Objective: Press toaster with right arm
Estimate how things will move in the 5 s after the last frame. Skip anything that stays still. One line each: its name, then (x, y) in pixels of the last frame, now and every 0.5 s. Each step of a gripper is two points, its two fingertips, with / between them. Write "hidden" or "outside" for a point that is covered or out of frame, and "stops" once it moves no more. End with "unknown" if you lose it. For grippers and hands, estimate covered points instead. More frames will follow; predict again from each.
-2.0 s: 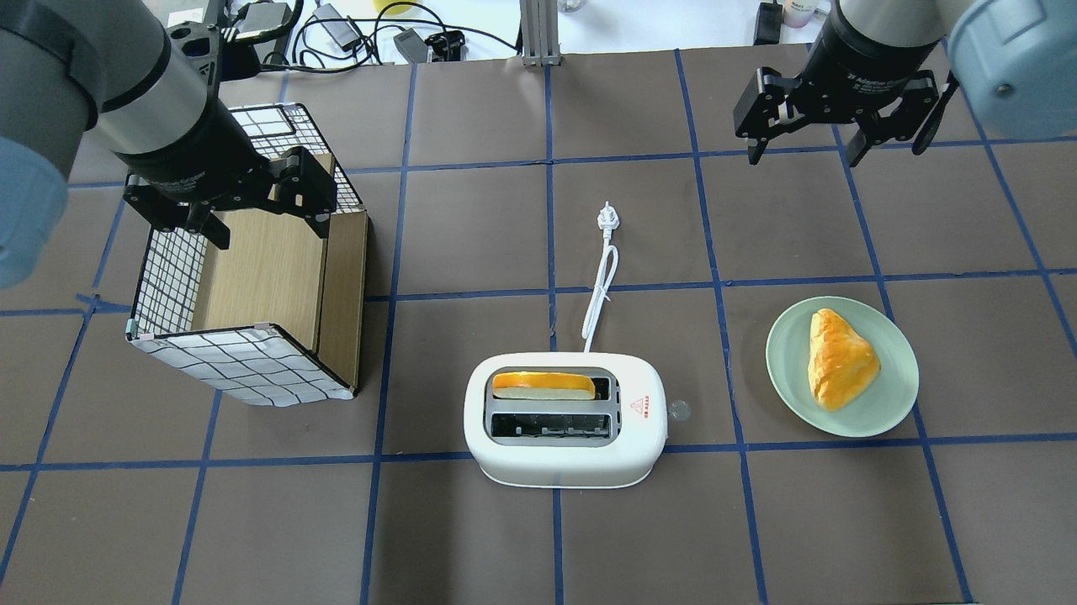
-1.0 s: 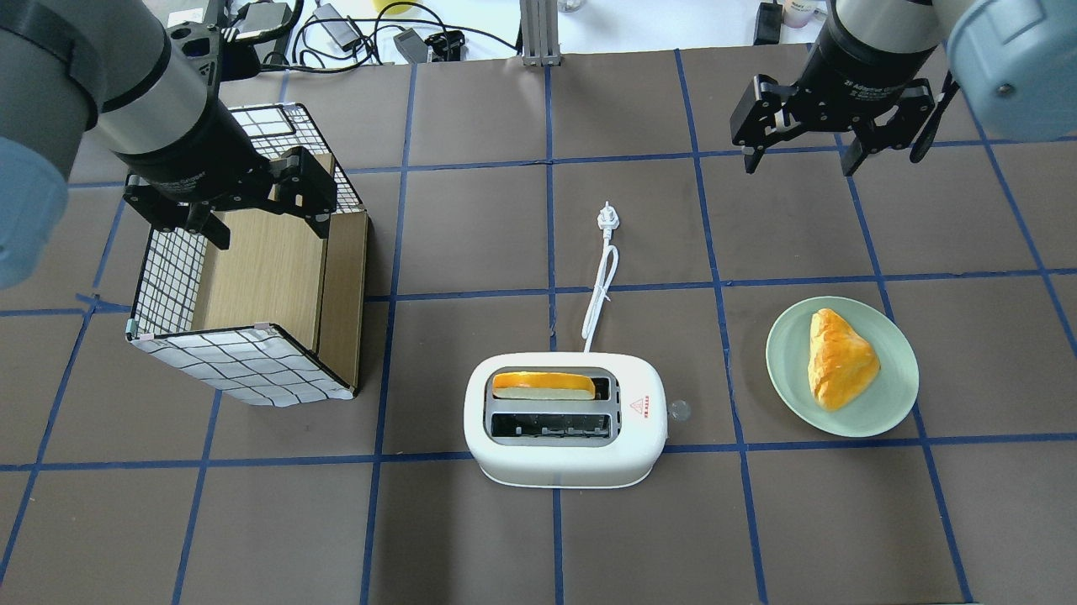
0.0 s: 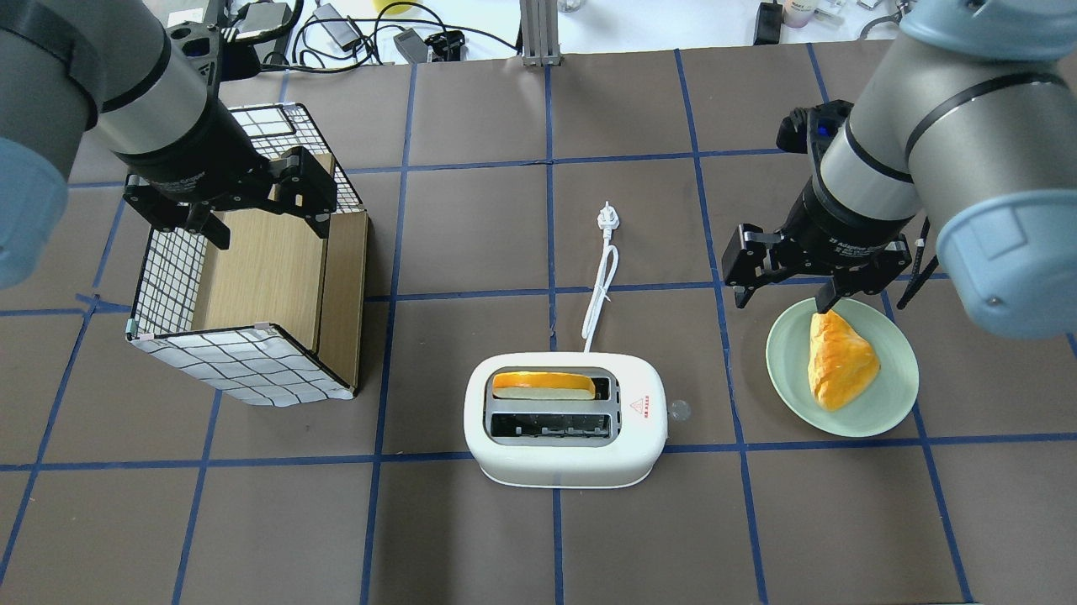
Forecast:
robot's right gripper: (741, 300)/(819, 305) (705, 325)/(753, 331) (692, 387)/(692, 388) (684, 410)/(684, 410) (682, 408)/(682, 408) (680, 401)/(680, 401) (678, 408)/(678, 408) (677, 419)/(677, 419) (677, 422)/(677, 422) (677, 417)/(678, 417) (679, 348)/(680, 348)

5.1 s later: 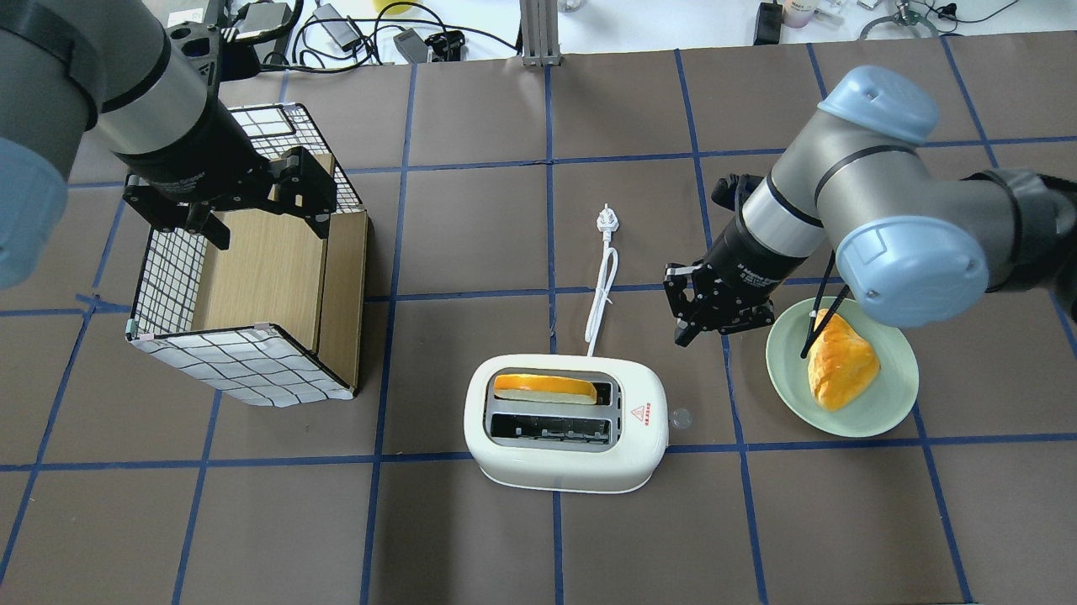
robot's right gripper: (680, 336)/(682, 337) (707, 259)/(721, 263) (714, 186)/(781, 203) (735, 156)/(822, 160) (764, 138)/(854, 128) (767, 142)/(855, 131) (791, 145)/(875, 131) (814, 181)/(898, 182) (752, 161)/(842, 163) (763, 172)/(855, 167) (774, 170)/(867, 167)

